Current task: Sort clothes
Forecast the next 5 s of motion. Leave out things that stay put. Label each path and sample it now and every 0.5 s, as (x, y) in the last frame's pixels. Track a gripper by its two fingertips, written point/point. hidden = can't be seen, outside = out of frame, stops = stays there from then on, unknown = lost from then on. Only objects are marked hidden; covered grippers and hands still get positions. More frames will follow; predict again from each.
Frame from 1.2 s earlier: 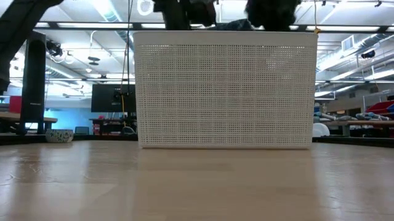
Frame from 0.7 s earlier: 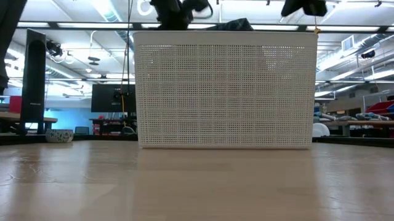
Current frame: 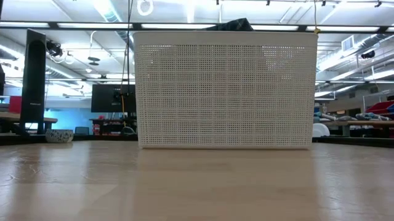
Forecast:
left gripper: outside outside outside (122, 29)/(121, 31) (115, 34)/(114, 36) (104, 42)/(103, 45) (95, 48)/(95, 51) (96, 43)/(95, 46) (96, 38)/(95, 41) stops
right gripper: outside outside outside (360, 31)/(361, 34) (355, 31)/(357, 33) (347, 29)/(349, 32) (341, 28)/(343, 31) outside outside outside (342, 67)/(344, 69)

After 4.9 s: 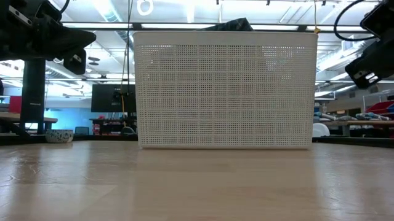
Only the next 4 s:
right gripper: (345, 67)/(347, 69) (329, 68)/(331, 70) (321, 70)/(322, 72) (312, 72)/(313, 74) (308, 77)/(309, 80) (305, 82)/(306, 85) stops

